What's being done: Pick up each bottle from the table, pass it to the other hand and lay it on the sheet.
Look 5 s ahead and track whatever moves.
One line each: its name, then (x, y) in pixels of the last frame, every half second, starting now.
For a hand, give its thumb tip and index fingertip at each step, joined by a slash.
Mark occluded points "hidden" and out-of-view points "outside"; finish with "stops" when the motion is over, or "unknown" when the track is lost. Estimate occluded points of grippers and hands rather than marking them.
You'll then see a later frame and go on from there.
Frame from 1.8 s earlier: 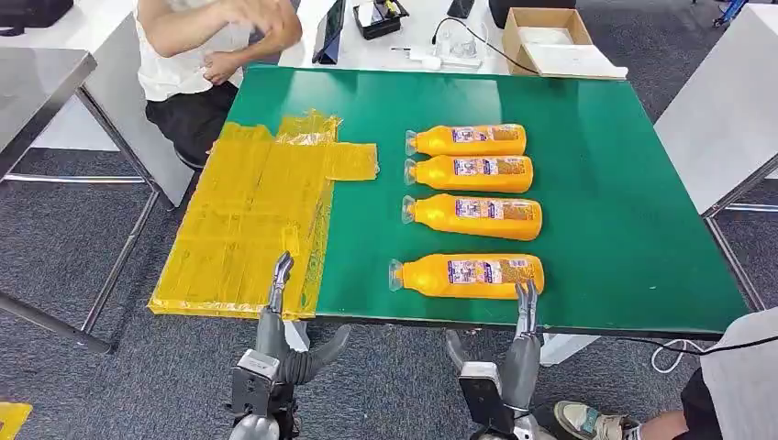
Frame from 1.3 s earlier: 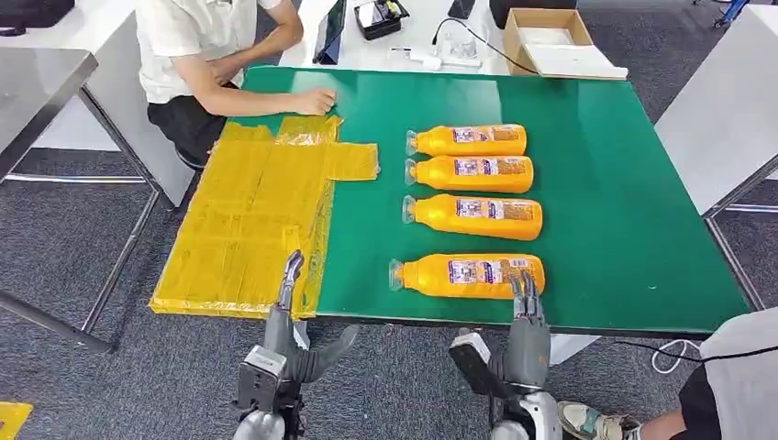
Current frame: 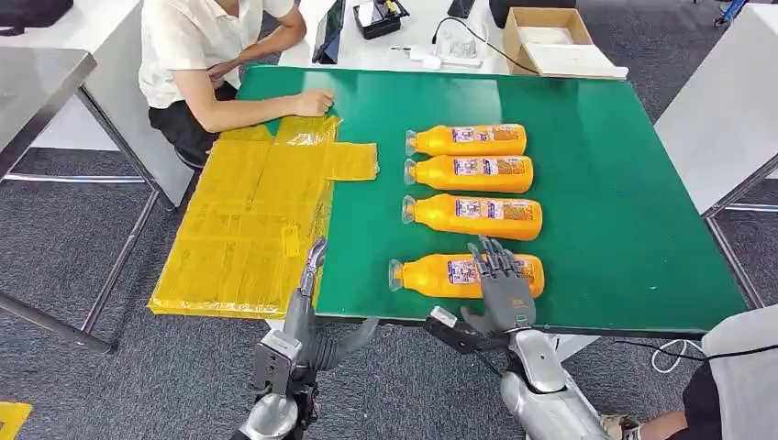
orange juice bottle: (470, 276) (470, 276) (470, 276) (475, 274) (485, 269) (490, 263) (469, 263) (414, 278) (380, 278) (354, 277) (333, 282)
left robot hand: (374, 318)/(323, 238) (380, 322)/(328, 241) (385, 325)/(334, 244) (385, 325)/(335, 246) (380, 324)/(333, 245) (376, 319)/(328, 241) (364, 313)/(320, 246) (369, 319)/(332, 258) (373, 320)/(335, 260) (371, 315)/(329, 258) (365, 305)/(329, 252)
right robot hand: (462, 309)/(470, 243) (460, 304)/(473, 240) (462, 301)/(479, 236) (475, 300)/(496, 241) (496, 300)/(522, 251) (509, 303)/(531, 253) (488, 315)/(508, 266) (425, 329)/(449, 277) (390, 329)/(416, 277) (372, 331)/(394, 277) (358, 337)/(376, 282)
human hand (person in white shirt) on the right: (209, 69)/(210, 83) (211, 72)/(211, 85) (214, 74)/(212, 87) (219, 77)/(215, 90) (224, 79)/(219, 94) (224, 80)/(219, 94) (220, 77)/(215, 92) (217, 74)/(213, 89) (216, 73)/(213, 88) stops

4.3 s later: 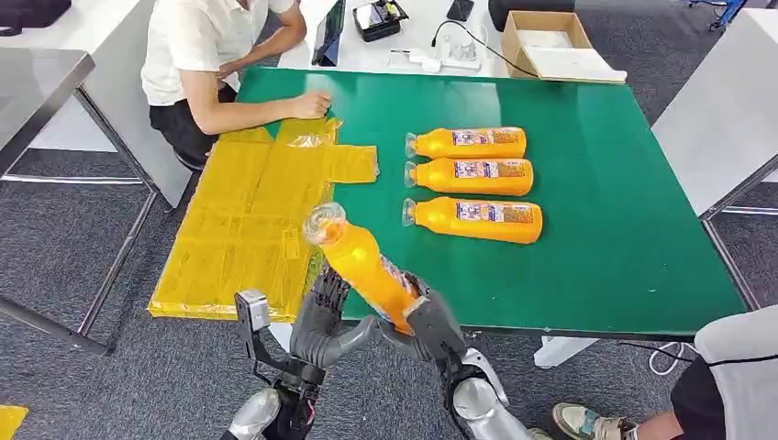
orange juice bottle: (368, 272) (338, 282) (325, 279) (310, 267) (294, 254) (272, 246) (266, 245) (269, 246) stops
orange juice bottle: (475, 218) (475, 218) (475, 218) (475, 218) (475, 218) (475, 218) (475, 218) (475, 218) (475, 218) (475, 218) (479, 233)
white computer mouse: hidden hidden hidden hidden (756, 202) (686, 205) (636, 199) hidden hidden hidden hidden
left robot hand: (374, 318)/(333, 258) (367, 309)/(327, 256) (359, 299)/(326, 245) (338, 289)/(303, 238) (317, 279)/(279, 230) (301, 270)/(268, 220) (292, 265)/(276, 220) (293, 263)/(286, 218) (315, 268)/(309, 207) (322, 251)/(294, 180) (314, 249)/(264, 177)
right robot hand: (381, 325)/(406, 273) (362, 337)/(381, 281) (356, 338)/(372, 283) (368, 342)/(379, 283) (379, 347)/(386, 282) (391, 346)/(391, 277) (390, 344)/(385, 271) (387, 346)/(381, 271) (384, 349)/(380, 275) (380, 351)/(395, 274) (418, 339)/(448, 266)
human hand (person in white shirt) on the left: (323, 95)/(332, 102) (322, 93)/(331, 100) (317, 89)/(326, 96) (317, 87)/(326, 94) (316, 85)/(326, 92) (317, 84)/(327, 91) (319, 87)/(329, 93) (321, 89)/(331, 95) (321, 87)/(331, 94) (370, 142)/(381, 152) (376, 191)/(386, 209)
human hand (person in white shirt) on the right: (216, 73)/(213, 88) (211, 70)/(211, 85) (212, 70)/(214, 84) (215, 70)/(216, 82) (218, 69)/(218, 81) (199, 96)/(198, 109) (199, 136)/(195, 151) (209, 150)/(204, 167) (210, 147)/(203, 164) stops
human hand with red bracelet: outside outside outside outside (754, 146)/(722, 153) (670, 159)/(643, 165) (610, 163)/(586, 170) (665, 124)/(638, 131) outside outside outside

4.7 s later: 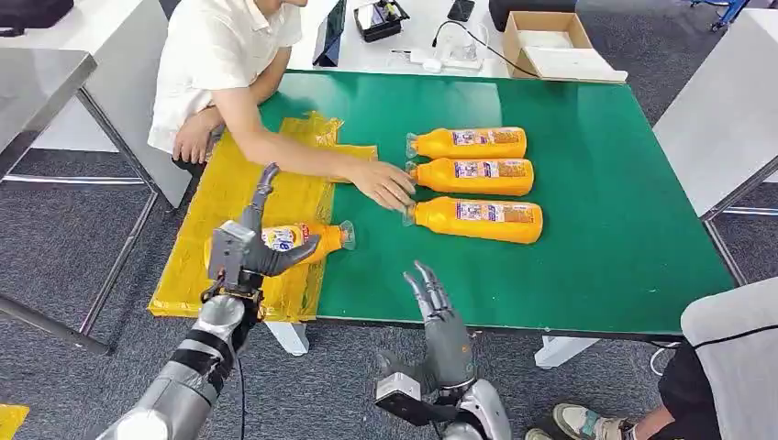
orange juice bottle: (276, 247) (274, 247) (271, 247) (285, 168) (296, 106) stops
orange juice bottle: (475, 218) (482, 243) (489, 269) (487, 265) (485, 261) (486, 259) (490, 259) (479, 244) (465, 226) (426, 232) (347, 268)
black computer mouse: hidden hidden (763, 53) (752, 64) (741, 75) (732, 93) (765, 64) hidden hidden hidden hidden
left robot hand: (319, 238)/(275, 165) (312, 256)/(257, 184) (305, 273)/(239, 203) (317, 275)/(258, 202) (329, 276)/(275, 200) (338, 278)/(288, 199) (342, 279)/(292, 202) (334, 282)/(290, 213) (322, 285)/(286, 226) (344, 299)/(306, 237) (370, 310)/(326, 252)
right robot hand: (378, 351)/(405, 272) (444, 330)/(477, 261) (511, 309)/(548, 250) (504, 297)/(536, 237) (499, 288)/(526, 228) (503, 288)/(521, 236) (509, 289)/(526, 241) (492, 284)/(515, 238) (469, 277)/(499, 234) (434, 288)/(462, 240) (372, 323)/(388, 267)
human hand (person in white shirt) on the left: (402, 179)/(415, 191) (359, 199)/(367, 221) (315, 219)/(320, 250) (329, 151)/(331, 177) (338, 101)/(340, 123) (328, 128)/(336, 140) (332, 136)/(341, 144) (332, 134)/(341, 143) (330, 131)/(339, 141) stops
human hand with black mouse: outside outside (762, 69)/(738, 44) (747, 80)/(724, 57) (732, 92)/(713, 70) (722, 109)/(708, 86) (757, 88)/(742, 65) outside outside outside outside

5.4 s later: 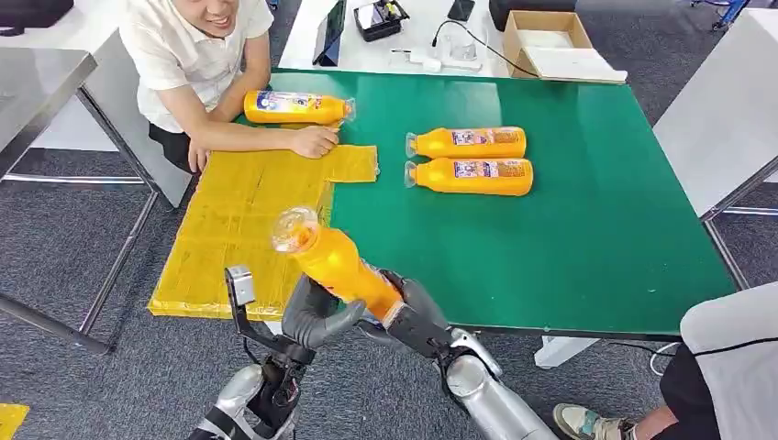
orange juice bottle: (342, 269) (338, 278) (325, 278) (293, 247) (270, 225) (260, 237) (256, 239) (263, 243) (275, 244) stops
orange juice bottle: (472, 175) (472, 175) (472, 175) (472, 175) (472, 175) (472, 175) (472, 175) (472, 175) (472, 175) (475, 201) (478, 233)
white computer mouse: hidden hidden hidden (773, 194) (704, 222) (684, 224) (721, 184) hidden hidden hidden hidden
left robot hand: (362, 303)/(328, 247) (356, 297)/(340, 240) (348, 289)/(334, 248) (316, 267)/(293, 220) (291, 250)/(282, 199) (286, 258)/(280, 213) (288, 258)/(280, 217) (298, 265)/(295, 207) (326, 250)/(311, 180) (308, 243)/(271, 176) (277, 240)/(218, 180)
right robot hand: (360, 325)/(379, 270) (356, 325)/(367, 269) (345, 329)/(366, 260) (350, 357)/(366, 268) (349, 363)/(368, 266) (359, 360)/(364, 265) (362, 354)/(359, 261) (364, 352)/(360, 262) (371, 356)/(370, 268) (413, 340)/(422, 261) (465, 319)/(484, 250)
human hand (person in white shirt) on the left: (333, 129)/(339, 141) (333, 129)/(339, 141) (333, 129)/(339, 141) (334, 131)/(340, 143) (333, 130)/(339, 142) (334, 131)/(340, 142) (333, 131)/(339, 143) (333, 131)/(339, 143) (388, 146)/(394, 164) (373, 170)/(379, 196) (339, 196)/(343, 229)
human hand with red bracelet: outside outside outside (773, 148)/(745, 163) (674, 165)/(645, 190) (653, 177)/(623, 193) (710, 149)/(677, 159) outside outside outside outside

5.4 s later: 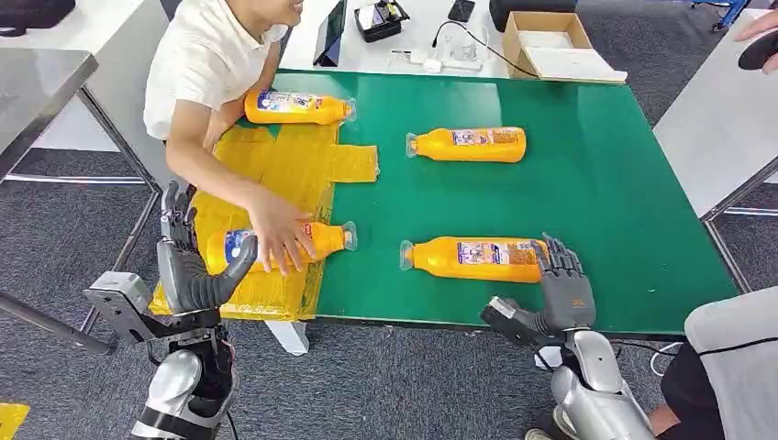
orange juice bottle: (277, 244) (288, 168) (292, 136) stops
orange juice bottle: (481, 259) (481, 256) (480, 256) (481, 257) (481, 258) (469, 254) (456, 250) (394, 258) (334, 266) (300, 281) (289, 267)
black computer mouse: (762, 51) (740, 73) (724, 92) (713, 111) (701, 129) hidden hidden hidden hidden hidden hidden
left robot hand: (253, 237)/(175, 182) (266, 234)/(192, 175) (277, 232)/(206, 171) (288, 231)/(219, 169) (298, 231)/(232, 167) (305, 249)/(254, 187) (311, 266)/(276, 207) (330, 296)/(293, 238) (345, 315)/(305, 259) (334, 297)/(305, 236) (317, 281)/(293, 238)
right robot hand: (507, 301)/(534, 242) (500, 288)/(524, 225) (498, 283)/(519, 222) (499, 285)/(518, 230) (501, 287)/(517, 238) (487, 291)/(503, 242) (473, 295)/(490, 247) (422, 304)/(433, 248) (370, 313)/(379, 251) (341, 329)/(347, 265) (330, 339)/(339, 267)
human hand (person in white shirt) on the left: (311, 216)/(315, 255) (309, 147)/(323, 174) (312, 132)/(327, 151) (318, 154)/(328, 167) (323, 176)/(329, 184) stops
human hand with black mouse: (765, 69)/(735, 39) (737, 92)/(702, 67) (719, 110)/(686, 89) (708, 126)/(681, 108) (697, 141)/(676, 126) outside outside outside outside outside outside

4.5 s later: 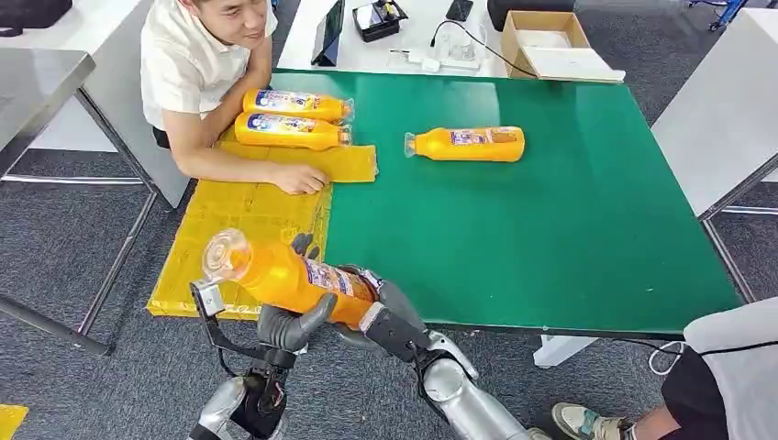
orange juice bottle: (298, 282) (286, 265) (252, 238) (234, 223) (257, 239) (275, 249) (281, 249) (281, 249) (279, 240) (274, 221) (274, 174)
orange juice bottle: (469, 143) (469, 143) (469, 143) (469, 143) (469, 143) (469, 143) (471, 169) (474, 224) (475, 254) stops
white computer mouse: hidden hidden hidden (753, 231) (685, 241) (649, 247) hidden hidden hidden hidden hidden
black computer mouse: hidden hidden hidden hidden hidden hidden hidden hidden hidden (774, 60) (752, 44)
left robot hand: (333, 295)/(305, 235) (315, 279)/(290, 237) (285, 251)/(237, 222) (265, 235)/(209, 213) (274, 257)/(252, 219) (283, 269)/(284, 222) (298, 268)/(295, 217) (315, 264)/(294, 206) (317, 266)/(277, 202) (302, 275)/(244, 206) (303, 280)/(246, 208)
right robot hand: (339, 331)/(345, 266) (331, 339)/(339, 267) (351, 341)/(350, 275) (365, 342)/(355, 281) (362, 344)/(348, 280) (360, 343)/(345, 278) (363, 343)/(349, 278) (367, 345)/(358, 283) (396, 340)/(403, 280) (453, 327)/(489, 267) (490, 308)/(517, 244)
human hand (person in white shirt) on the left: (322, 174)/(328, 182) (322, 174)/(328, 182) (322, 174)/(328, 182) (322, 173)/(328, 182) (321, 171)/(328, 181) (339, 153)/(347, 165) (374, 155)/(383, 168) (404, 203)/(416, 215) (395, 224)/(403, 239) (339, 214)/(339, 236) (331, 174)/(326, 196)
human hand with red bracelet: outside outside outside (744, 176)/(717, 208) (669, 196)/(643, 211) (665, 196)/(638, 202) (706, 184)/(677, 190) outside outside outside outside
human hand with black mouse: outside outside outside outside outside outside outside outside outside (776, 73)/(756, 39) (748, 62)/(715, 34)

